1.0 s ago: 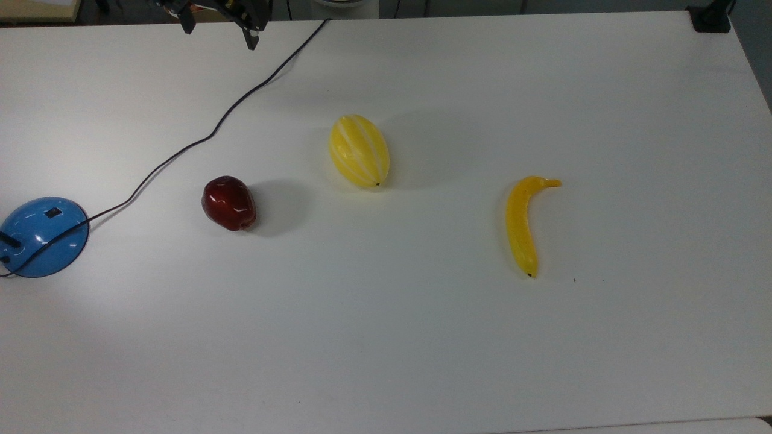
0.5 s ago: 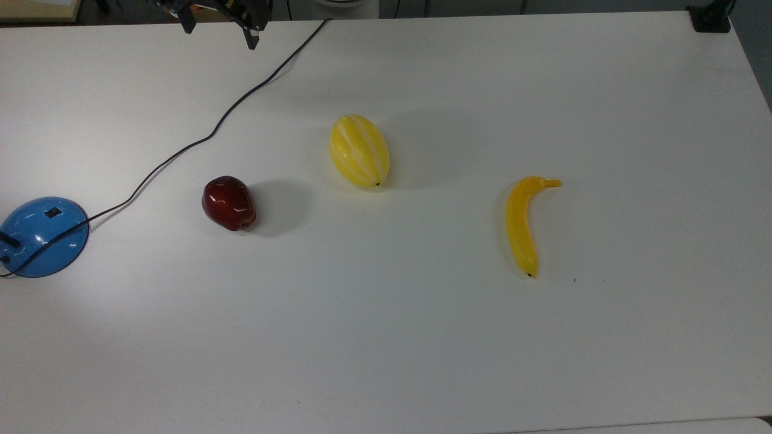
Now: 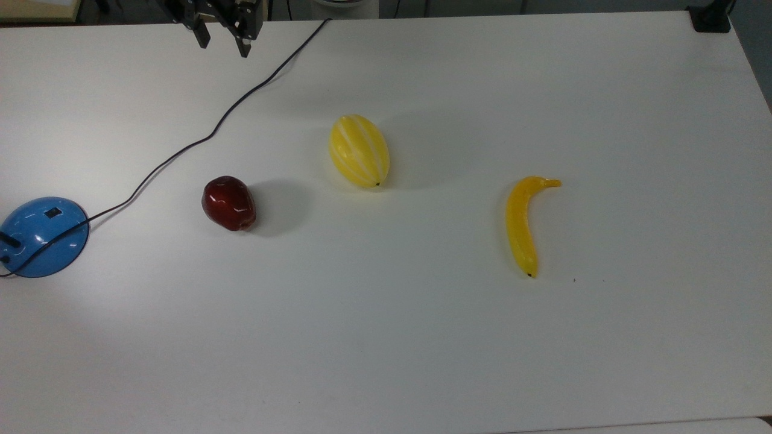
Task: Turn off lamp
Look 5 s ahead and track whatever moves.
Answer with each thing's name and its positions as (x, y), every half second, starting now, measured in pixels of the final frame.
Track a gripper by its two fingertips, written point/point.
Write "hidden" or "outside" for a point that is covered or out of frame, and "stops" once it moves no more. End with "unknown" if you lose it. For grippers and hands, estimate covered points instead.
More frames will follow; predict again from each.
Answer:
gripper: (205, 44)/(245, 53) (210, 77)/(217, 79) (145, 135)/(150, 137) (84, 173)/(89, 176) (51, 199)/(54, 202) (46, 207)/(48, 209) (43, 210)/(44, 211) (48, 211)/(50, 212) (52, 211)/(53, 212) (59, 208)/(60, 209) (61, 208)/(61, 208)

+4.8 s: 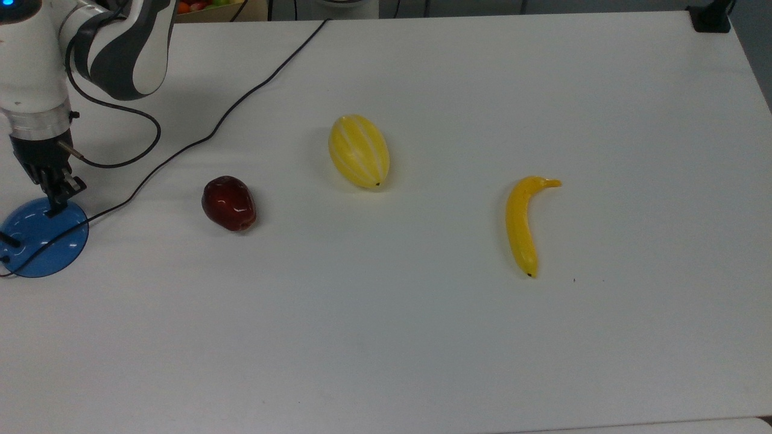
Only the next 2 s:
gripper: (61, 208)/(61, 208) (64, 206)/(64, 206) (107, 190)/(108, 191) (191, 105)/(200, 108) (212, 51)/(260, 60)

